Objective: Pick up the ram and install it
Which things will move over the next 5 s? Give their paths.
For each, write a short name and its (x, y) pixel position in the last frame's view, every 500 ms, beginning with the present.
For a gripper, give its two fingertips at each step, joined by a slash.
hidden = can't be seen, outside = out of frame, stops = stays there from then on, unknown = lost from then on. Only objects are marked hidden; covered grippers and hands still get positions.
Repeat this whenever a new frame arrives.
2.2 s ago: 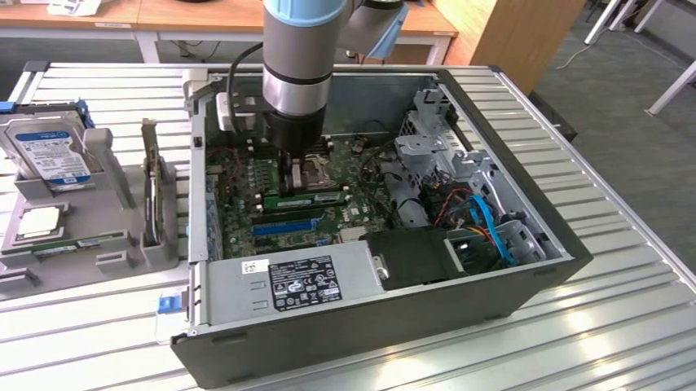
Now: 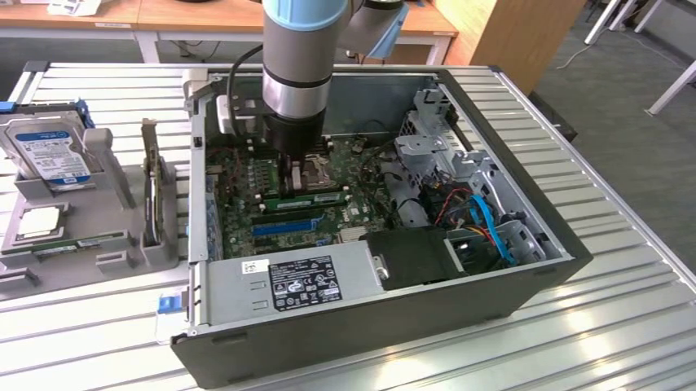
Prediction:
gripper: (286, 196)/(286, 196) (286, 196)/(286, 197) (286, 195)/(286, 195) (286, 190)/(286, 191) (287, 185)/(287, 186) (287, 180)/(287, 180) (287, 175)/(287, 175) (287, 169)/(287, 169) (287, 164)/(288, 164) (288, 159)/(288, 159) (288, 154)/(288, 154)

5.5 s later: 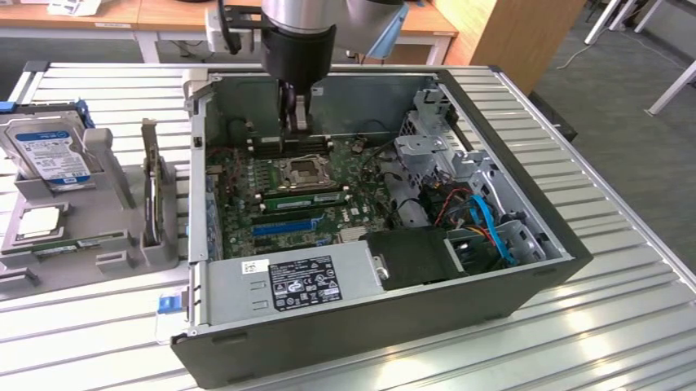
gripper: (288, 150)/(288, 150) (288, 147)/(288, 147) (289, 146)/(289, 147) (295, 146)/(295, 146) (304, 146)/(304, 146) (312, 145)/(312, 145) (317, 145)/(317, 145) stops

